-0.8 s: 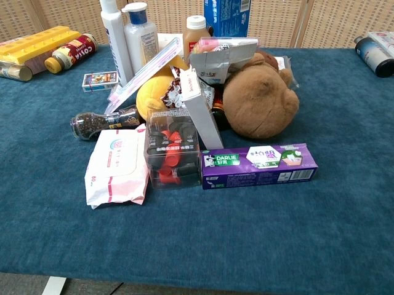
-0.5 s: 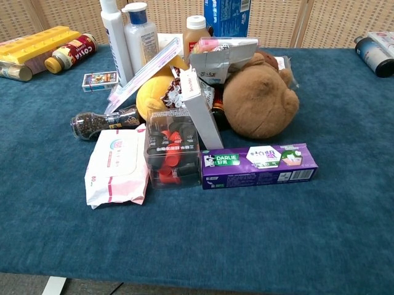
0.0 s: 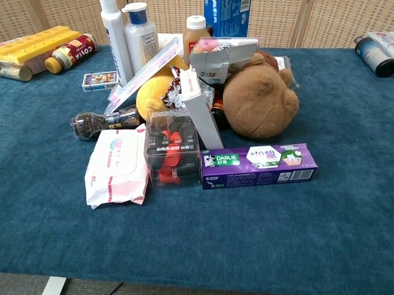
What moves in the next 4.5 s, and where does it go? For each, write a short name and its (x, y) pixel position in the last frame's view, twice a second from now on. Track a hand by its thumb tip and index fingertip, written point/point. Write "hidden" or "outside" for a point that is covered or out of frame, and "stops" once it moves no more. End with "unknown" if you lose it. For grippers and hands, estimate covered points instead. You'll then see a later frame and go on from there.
small playing card box: (100, 81) (100, 81) (100, 81) (100, 81) (100, 82) (99, 85) (95, 78) (90, 50) hidden hidden
five-fingered robot hand: outside (66, 86)/(71, 44) (78, 91)/(83, 52) (95, 97)/(99, 60) (102, 100)/(105, 68) (99, 100)/(102, 76) (93, 90)/(93, 69) (86, 58)/(82, 38) outside outside

